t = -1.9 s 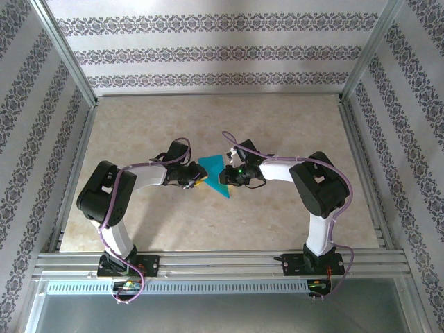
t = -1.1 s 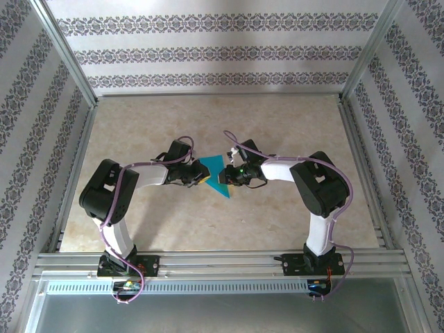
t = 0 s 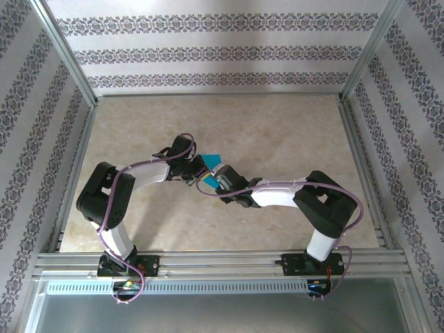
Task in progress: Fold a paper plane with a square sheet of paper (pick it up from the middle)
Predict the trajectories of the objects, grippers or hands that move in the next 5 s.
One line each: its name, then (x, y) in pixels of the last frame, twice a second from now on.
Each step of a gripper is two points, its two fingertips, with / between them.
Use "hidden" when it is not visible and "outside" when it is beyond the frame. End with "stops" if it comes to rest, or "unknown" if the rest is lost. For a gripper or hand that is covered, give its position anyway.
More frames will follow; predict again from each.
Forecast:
robot's left gripper: (208, 174)/(209, 174) (208, 175)/(209, 174) (204, 176)/(208, 172) (192, 174)/(198, 168) (204, 180)/(208, 176) (209, 179)/(214, 175) (211, 179)/(216, 175) (209, 173)/(214, 170) (216, 170)/(217, 169) (217, 173)/(218, 172) (216, 174)/(217, 173)

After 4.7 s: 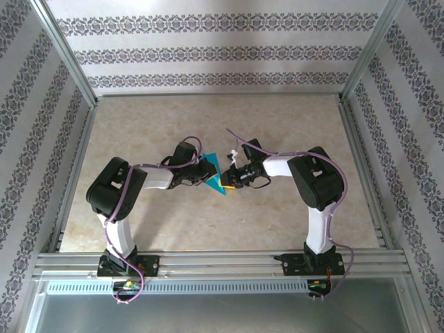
robot's right gripper: (219, 186)/(222, 187) (221, 186)/(222, 187) (221, 186)/(222, 187) (221, 186)/(222, 187) (222, 186)/(224, 187) (223, 188)/(224, 188) (223, 189)/(225, 189) (228, 188)/(232, 189) (223, 186)/(224, 186) (221, 187)/(223, 188) (221, 189)/(222, 190)

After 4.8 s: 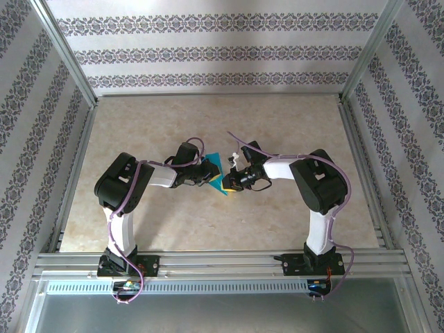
robot's right gripper: (221, 189)/(223, 189) (221, 190)/(223, 190) (228, 201)/(230, 201) (223, 185)/(224, 186) (223, 190)/(224, 190) (228, 196)/(229, 196) stops

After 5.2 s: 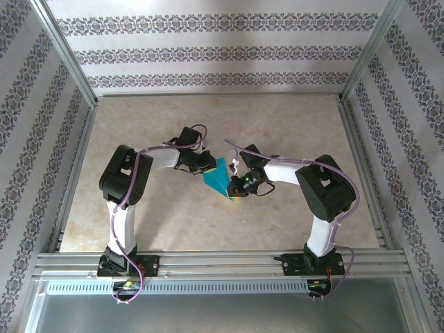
robot's left gripper: (213, 168)/(215, 167) (203, 159)/(205, 158) (197, 148)/(199, 147) (216, 172)/(217, 171) (215, 172)/(216, 172) (215, 172)/(216, 172) (215, 173)/(216, 172) (215, 173)/(215, 172) (215, 173)/(215, 172) (215, 173)/(217, 172) (214, 169)/(217, 167)
robot's right gripper: (229, 197)/(229, 197) (229, 197)/(229, 197) (229, 197)/(229, 197) (229, 198)/(230, 198) (230, 198)/(231, 198) (222, 181)/(222, 181) (223, 186)/(223, 186) (230, 194)/(231, 194) (236, 201)/(236, 201) (227, 188)/(228, 188) (228, 190)/(229, 190)

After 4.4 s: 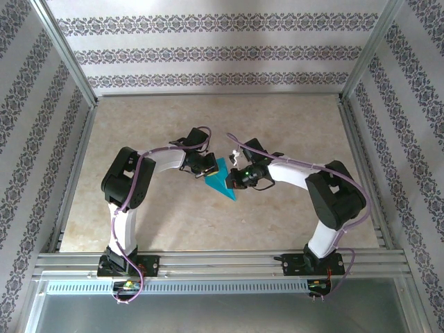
robot's right gripper: (227, 186)/(227, 186) (228, 191)/(229, 191) (226, 173)/(232, 174) (228, 174)/(234, 175) (229, 173)/(236, 175) (229, 176)/(235, 178) (226, 183)/(230, 184) (226, 183)/(231, 184) (227, 177)/(233, 178) (229, 182)/(233, 183) (231, 185)/(233, 185)

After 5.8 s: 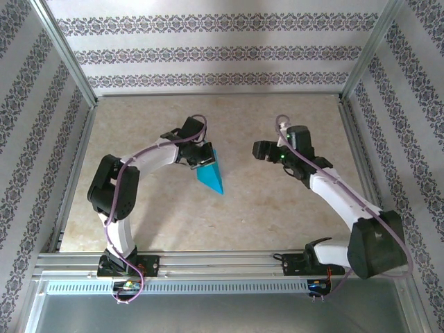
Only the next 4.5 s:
blue folded paper: (210, 171) (204, 170) (199, 169) (196, 170) (200, 173) (201, 173) (200, 173) (203, 173) (218, 176) (218, 176)
robot's left gripper: (213, 162)/(213, 162) (182, 145)/(182, 145) (189, 159)/(189, 159) (197, 169)/(201, 170) (220, 176)/(229, 177) (205, 172)/(211, 170) (194, 177)/(196, 176) (198, 178)/(200, 177) (212, 182)/(213, 182) (212, 182)/(213, 182)
robot's right gripper: (255, 147)/(272, 149) (269, 144)/(292, 146) (275, 146)/(297, 151) (274, 148)/(295, 155) (276, 147)/(296, 155) (270, 149)/(290, 157) (256, 156)/(275, 164) (247, 159)/(265, 167) (230, 171)/(242, 179) (226, 180)/(232, 185)

